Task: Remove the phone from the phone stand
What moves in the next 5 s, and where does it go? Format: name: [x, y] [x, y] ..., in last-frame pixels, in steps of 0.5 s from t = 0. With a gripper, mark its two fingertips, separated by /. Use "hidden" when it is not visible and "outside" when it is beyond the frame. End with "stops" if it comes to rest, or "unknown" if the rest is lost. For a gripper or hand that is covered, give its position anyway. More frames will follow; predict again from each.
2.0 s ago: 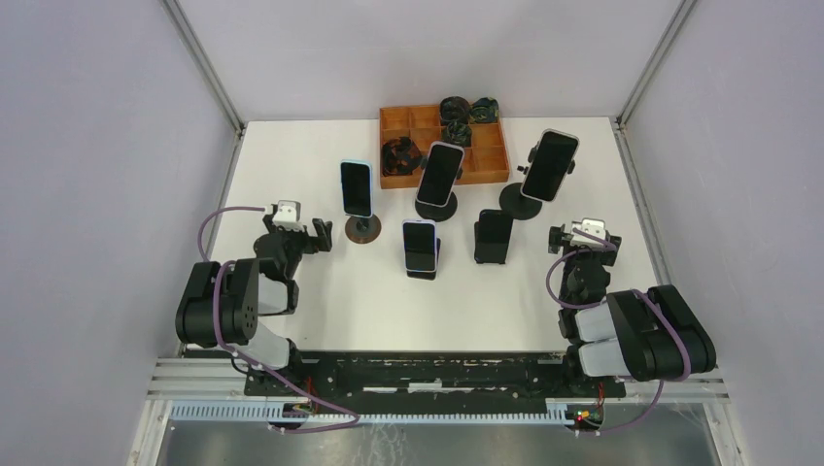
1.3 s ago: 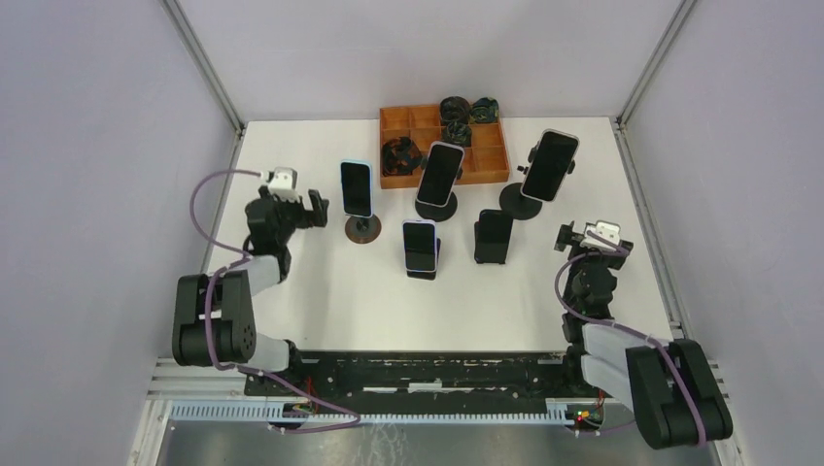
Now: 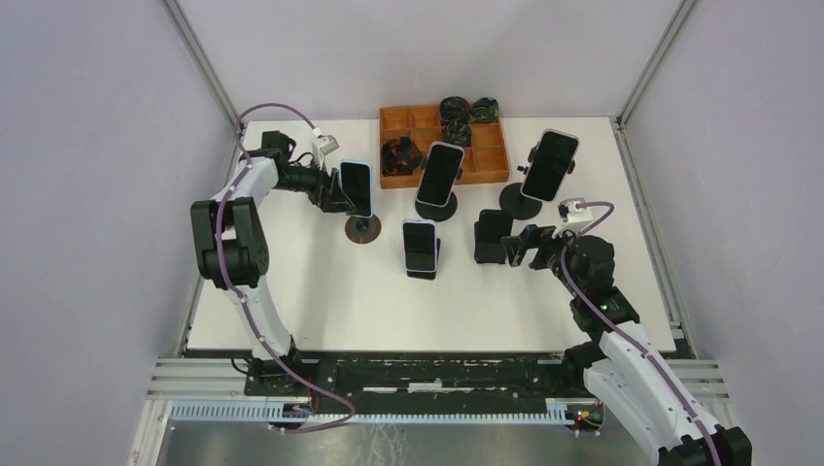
phone in light blue case: [357, 188] [357, 188] [360, 184] [359, 198] [369, 231] [368, 246] [370, 249] [379, 244] [381, 241] [382, 239] [379, 235]
phone stand with round wooden base: [360, 210] [360, 210] [367, 207] [362, 221] [373, 253] [373, 268] [375, 275] [381, 273] [378, 274] stops
robot's left gripper: [344, 196]/[356, 208] [349, 196]/[357, 204] [359, 201]/[360, 203] [356, 215]/[357, 217] [367, 245]/[366, 249] [366, 263]/[365, 268] [368, 255]/[365, 292] [361, 235]/[365, 280] [369, 232]/[373, 275] [375, 240]/[375, 278] [372, 249]/[370, 289]
robot's right gripper: [502, 238]/[535, 233] [480, 238]/[509, 227] [467, 245]/[491, 230] [435, 249]/[453, 230] [382, 255]/[391, 227] [371, 264]/[373, 247] [372, 261]/[372, 257] [402, 239]/[402, 235] [398, 241]/[396, 237] [381, 252]/[379, 248] [376, 257]/[374, 252]

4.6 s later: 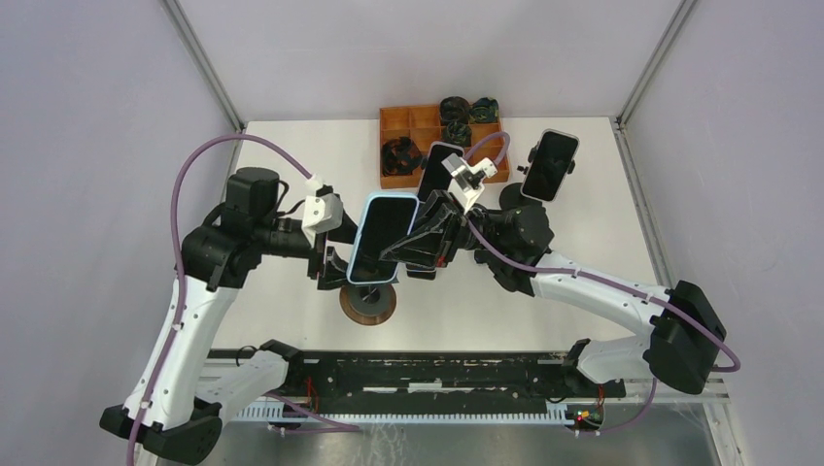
phone in light blue case: [382, 238] [378, 233] [373, 229] [373, 228] [376, 229] [375, 233] [374, 236] [389, 250] [396, 249] [400, 244] [404, 236]
robot's left gripper: [375, 244]/[374, 278] [370, 253]/[369, 294] [370, 265]/[366, 308] [370, 259]/[368, 297] [370, 258]/[369, 293] [372, 270]/[371, 278] [368, 275]/[368, 275] [366, 287]/[366, 287] [369, 283]/[369, 283] [372, 279]/[372, 279] [373, 271]/[373, 271]
robot's right gripper: [379, 252]/[377, 247] [375, 260]/[373, 255] [369, 243]/[368, 239] [369, 242]/[367, 238] [372, 245]/[370, 240] [370, 249]/[368, 245] [368, 247]/[367, 243] [373, 238]/[372, 232] [383, 234]/[383, 228] [386, 229]/[386, 221] [390, 224]/[389, 212]

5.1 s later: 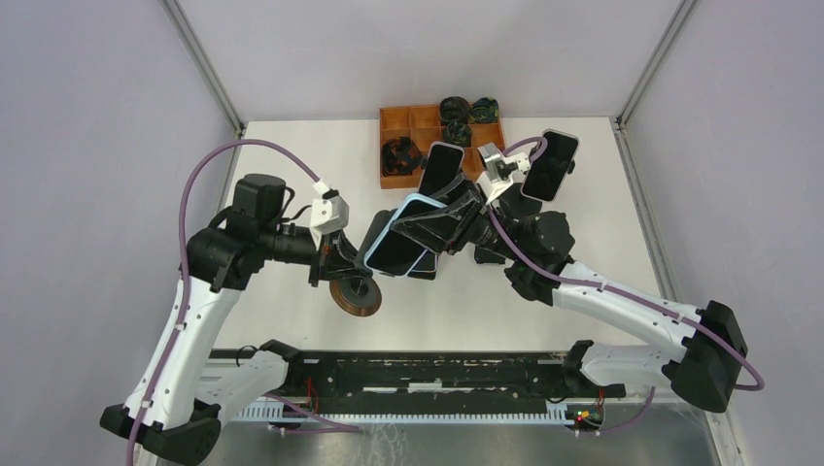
phone in light blue case: [406, 234] [423, 229] [394, 259] [363, 288] [343, 308] [349, 309] stops
phone stand with round wooden base: [368, 264] [368, 256] [351, 235] [334, 214] [322, 201] [324, 204] [325, 205] [325, 205] [327, 207] [339, 238] [351, 262]
robot's left gripper: [373, 270]/[373, 270] [372, 262]/[372, 262] [341, 194]/[341, 194] [321, 193]/[321, 193] [325, 207]/[325, 207] [328, 213]/[328, 213] [329, 214]/[329, 214] [329, 207]/[329, 207] [331, 212]/[331, 212] [349, 247]/[349, 247] [350, 240]/[351, 271]
robot's right gripper: [391, 223]/[390, 213] [414, 206]/[414, 202] [404, 234]/[405, 232] [331, 301]/[333, 299] [327, 296]/[330, 295] [332, 294]/[349, 290] [334, 285]/[363, 275] [325, 258]/[352, 238] [372, 242]/[389, 212] [358, 235]/[362, 210] [360, 232]/[360, 232]

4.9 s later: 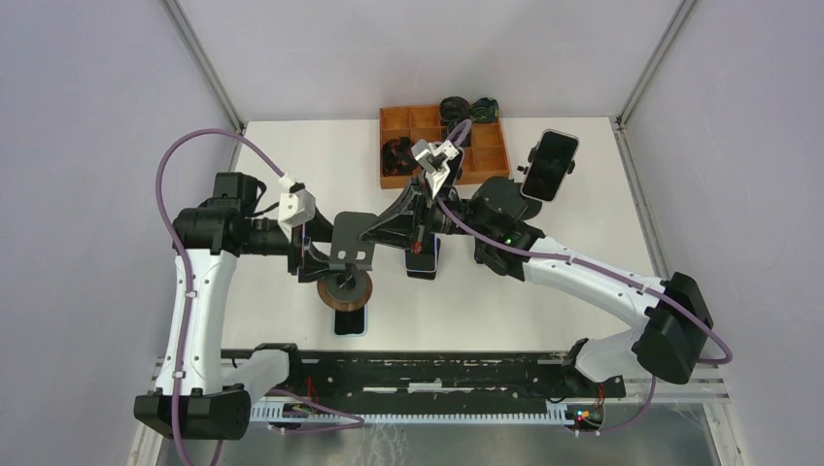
phone stand with round wooden base: [349, 263] [366, 260] [373, 262] [368, 265] [363, 253] [358, 229] stops
robot's left gripper: [350, 241]/[351, 269] [351, 244]/[352, 288] [354, 224]/[357, 256] [361, 248]/[361, 249] [360, 235]/[360, 235] [357, 211]/[357, 211] [358, 216]/[358, 216] [344, 195]/[342, 218] [335, 175]/[340, 196] [319, 205]/[337, 216] [311, 209]/[330, 226]
robot's right gripper: [359, 230]/[359, 230] [372, 229]/[372, 229] [373, 237]/[373, 237] [366, 244]/[366, 244] [383, 244]/[395, 217] [415, 258]/[435, 232] [424, 265]/[449, 244] [421, 263]/[447, 245] [413, 249]/[438, 234] [409, 246]/[426, 235] [409, 236]/[412, 234]

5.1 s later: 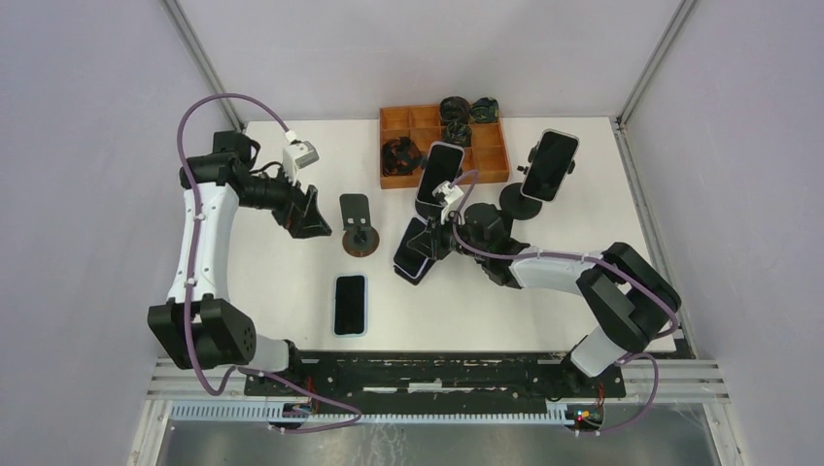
phone in lavender case: [416, 247] [404, 262] [392, 278] [384, 284] [379, 283] [379, 276] [383, 269] [388, 263] [396, 257] [419, 274] [414, 307]
black folding phone stand: [415, 257] [400, 276] [384, 294] [375, 302] [370, 302] [369, 297] [371, 292] [373, 287] [372, 287] [367, 278] [362, 278]
robot's left gripper: [315, 211]/[331, 231] [341, 243]/[344, 276] [360, 260]/[355, 293] [367, 271]/[359, 303] [371, 278]/[367, 294] [369, 282]/[369, 283] [375, 275]/[375, 275] [376, 274]/[376, 274] [375, 275]/[375, 275] [370, 266]/[370, 266] [364, 259]/[364, 259]
robot's right gripper: [409, 242]/[411, 240] [398, 264]/[400, 261] [386, 276]/[386, 273] [376, 282]/[375, 279] [371, 282]/[370, 279] [370, 269]/[370, 267] [373, 257]/[373, 251] [380, 255]/[379, 246] [391, 245]/[391, 242] [414, 255]/[415, 253] [405, 308]/[407, 306]

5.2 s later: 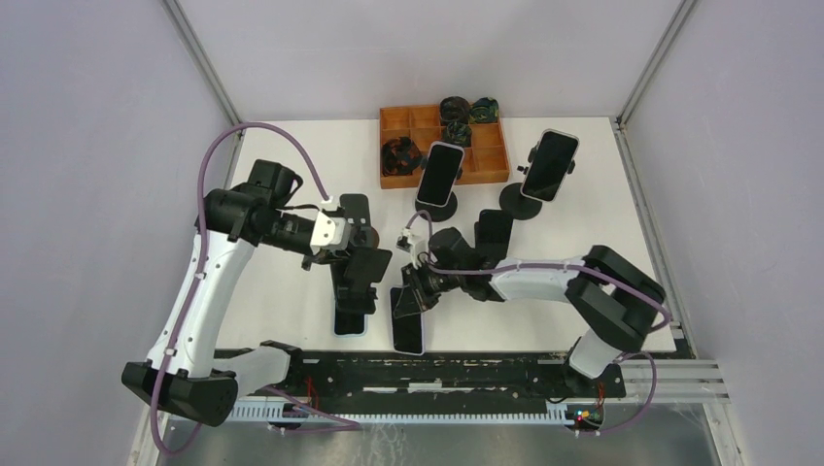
black folding phone stand: [360, 279] [360, 282] [360, 283] [361, 284] [362, 285] [363, 286] [372, 283] [406, 263] [414, 262] [407, 249] [401, 246]
robot's left gripper: [363, 260]/[363, 260] [362, 262]/[362, 262] [362, 263]/[362, 263] [362, 263]/[362, 263] [363, 265]/[363, 265] [364, 265]/[364, 266] [369, 243]/[360, 286] [358, 219]/[358, 264] [338, 218]/[347, 263] stops
robot's right gripper: [395, 313]/[397, 311] [382, 302]/[386, 300] [383, 291]/[409, 281] [391, 278]/[419, 263] [402, 274]/[410, 250] [375, 292]/[378, 277] [372, 284]/[372, 284] [418, 252]/[418, 252] [417, 263]/[417, 263] [407, 244]/[407, 243] [400, 240]/[406, 228]

